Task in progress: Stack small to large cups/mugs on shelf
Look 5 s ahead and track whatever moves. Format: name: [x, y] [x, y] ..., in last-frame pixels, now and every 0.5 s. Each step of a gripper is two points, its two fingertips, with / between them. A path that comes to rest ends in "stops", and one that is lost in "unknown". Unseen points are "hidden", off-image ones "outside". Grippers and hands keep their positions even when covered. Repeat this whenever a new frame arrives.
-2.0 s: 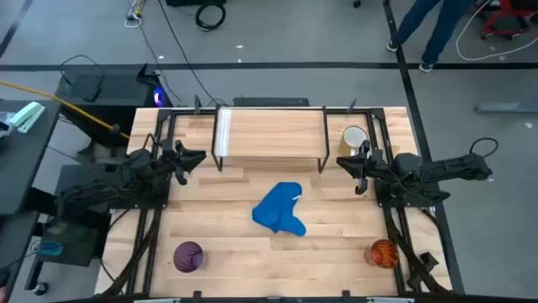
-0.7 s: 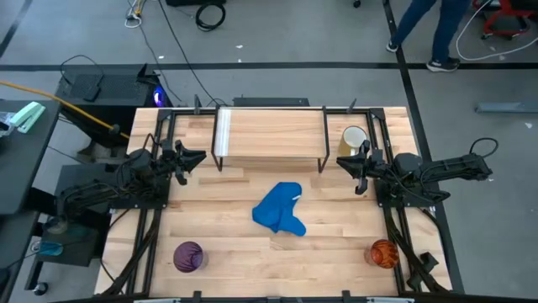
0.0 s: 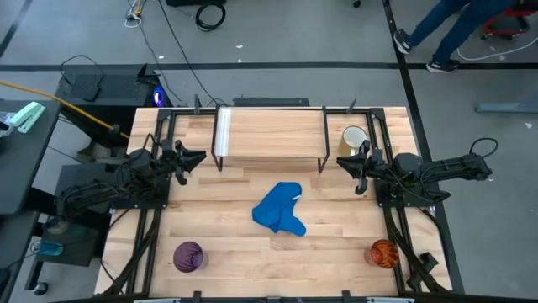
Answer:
robot's left gripper: [207, 153]/[207, 155] [203, 148]/[203, 151] [174, 135]/[172, 138] [166, 134]/[164, 136] [115, 122]/[113, 127] [169, 118]/[169, 121] [176, 138]/[177, 140] [174, 142]/[175, 144] [171, 145]/[172, 147] [174, 156]/[176, 158] [176, 161]/[179, 163]
robot's right gripper: [336, 161]/[336, 158] [338, 158]/[338, 155] [375, 133]/[374, 131] [382, 132]/[380, 130] [400, 114]/[398, 112] [387, 102]/[388, 100] [379, 100]/[382, 99] [363, 100]/[366, 99] [366, 117]/[368, 116] [364, 118]/[366, 117] [364, 122]/[367, 121]

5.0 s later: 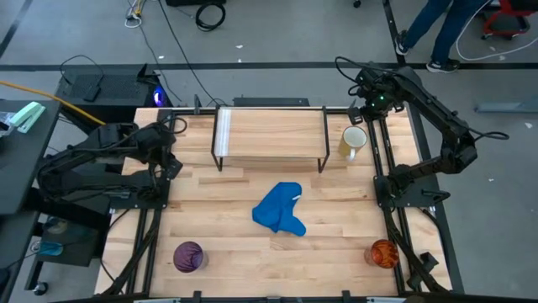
yellow mug with white interior: [352, 142] [352, 142] [352, 142] [352, 142] [349, 141] [354, 143] [359, 145] [333, 155] [288, 170] [268, 179] [248, 188]
robot's right gripper: [364, 122]/[367, 121] [366, 140]/[368, 139] [362, 136]/[365, 136] [362, 136]/[364, 136] [359, 136]/[361, 135] [361, 136]/[362, 136] [373, 139]/[373, 139] [345, 147]/[345, 146] [289, 156]/[289, 156] [255, 169]/[256, 169] [244, 177]/[244, 177]

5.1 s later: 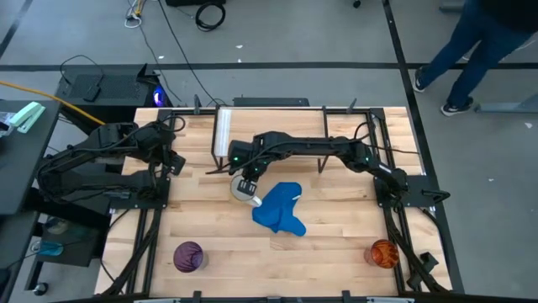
robot's right gripper: [246, 179]/[246, 179] [247, 181]/[247, 181] [246, 180]/[247, 179] [243, 182]/[244, 179] [243, 183]/[245, 179] [244, 183]/[245, 179] [245, 182]/[246, 178] [244, 182]/[247, 176] [247, 175]/[250, 167] [274, 164]/[278, 155] [305, 177]/[309, 169]

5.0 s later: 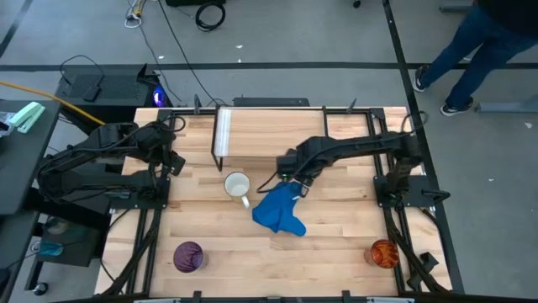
robot's right gripper: [305, 177]/[309, 169] [341, 198]/[348, 193] [388, 227]/[395, 222] [409, 248]/[413, 239] [401, 251]/[405, 243] [392, 248]/[396, 241] [390, 251]/[393, 244] [387, 247]/[391, 241] stops

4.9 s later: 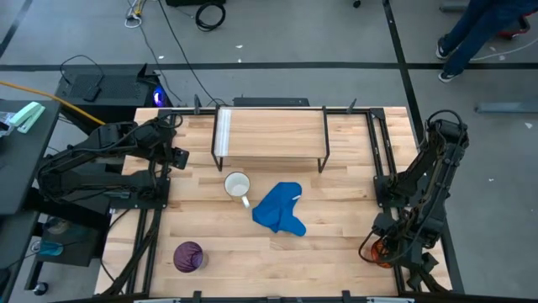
orange translucent cup: [383, 253] [382, 253] [381, 253] [360, 223] [328, 167] [304, 103] [299, 107] [304, 123] stops
robot's right gripper: [388, 247]/[391, 241] [388, 247]/[391, 241] [389, 244]/[389, 244] [369, 225]/[370, 224] [334, 159]/[335, 159] [315, 90]/[315, 90] [308, 99]/[309, 99] [315, 117]/[315, 117] [317, 113]/[317, 113] stops

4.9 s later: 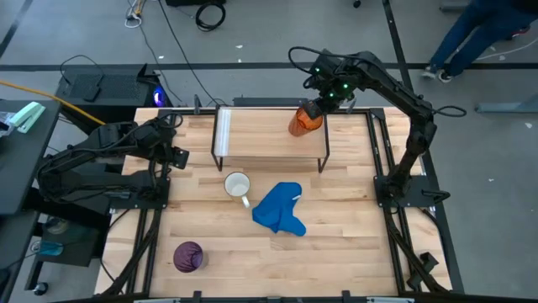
orange translucent cup: [305, 120] [308, 112] [310, 122] [316, 125] [317, 126] [315, 126] [312, 127] [309, 128] stops
robot's right gripper: [316, 116]/[316, 115] [319, 111]/[319, 111] [322, 119]/[322, 119] [329, 122]/[329, 122] [327, 123]/[328, 123] [324, 123]/[325, 123] [320, 123]/[323, 122] [316, 123]/[319, 122] [312, 121]/[316, 120] [309, 117]/[313, 116] [314, 108]/[318, 107]

